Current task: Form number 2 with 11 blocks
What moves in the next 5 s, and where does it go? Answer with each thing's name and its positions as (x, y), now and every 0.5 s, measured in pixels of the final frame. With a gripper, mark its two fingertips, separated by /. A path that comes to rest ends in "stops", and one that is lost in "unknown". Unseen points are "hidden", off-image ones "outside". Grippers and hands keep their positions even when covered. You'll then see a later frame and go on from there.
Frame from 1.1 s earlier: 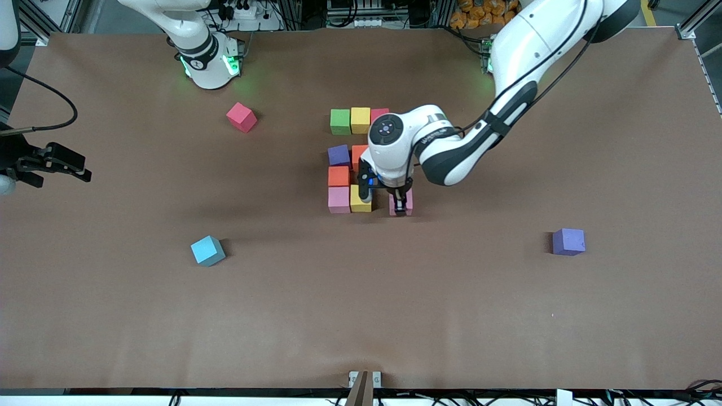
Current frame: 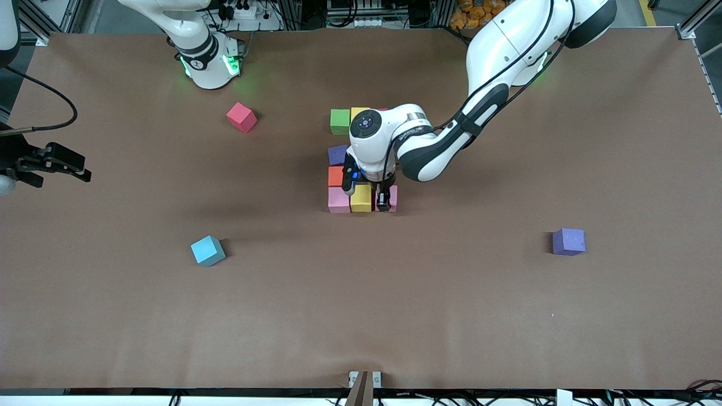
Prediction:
robot's right gripper: (44, 183)/(88, 178) (44, 183)/(88, 178) (44, 183)/(88, 178) (44, 183)/(88, 178) (44, 183)/(88, 178) (44, 183)/(88, 178) (44, 183)/(88, 178) (44, 182)/(88, 178) (32, 178)/(77, 174) (19, 172)/(63, 165) (21, 170)/(66, 161)

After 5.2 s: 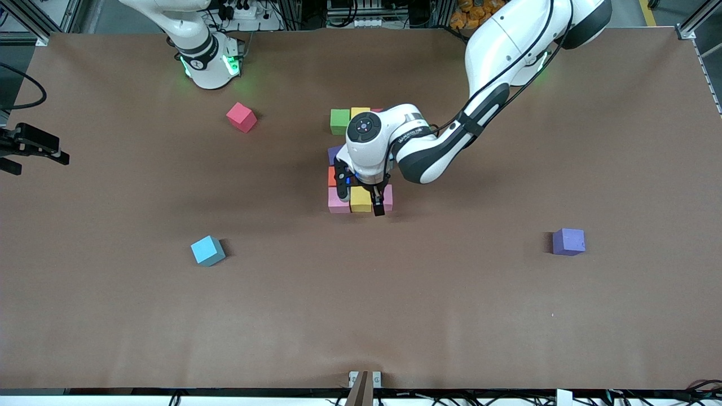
robot's left gripper: (374, 184)/(379, 211) (376, 186)/(385, 215) (410, 210)/(429, 239) (473, 225)/(508, 248) (542, 211)/(588, 217) (580, 200)/(628, 197) (605, 183)/(656, 176) (621, 165)/(668, 156) (621, 159)/(668, 151) (598, 153)/(644, 150) (602, 153)/(649, 150)
robot's right gripper: (23, 170)/(67, 161) (23, 169)/(67, 160) (29, 165)/(73, 155) (29, 157)/(74, 147) (27, 150)/(73, 140) (26, 152)/(73, 142) (27, 153)/(73, 142) (26, 153)/(73, 143) (19, 156)/(66, 147) (14, 153)/(62, 149) (14, 152)/(61, 149)

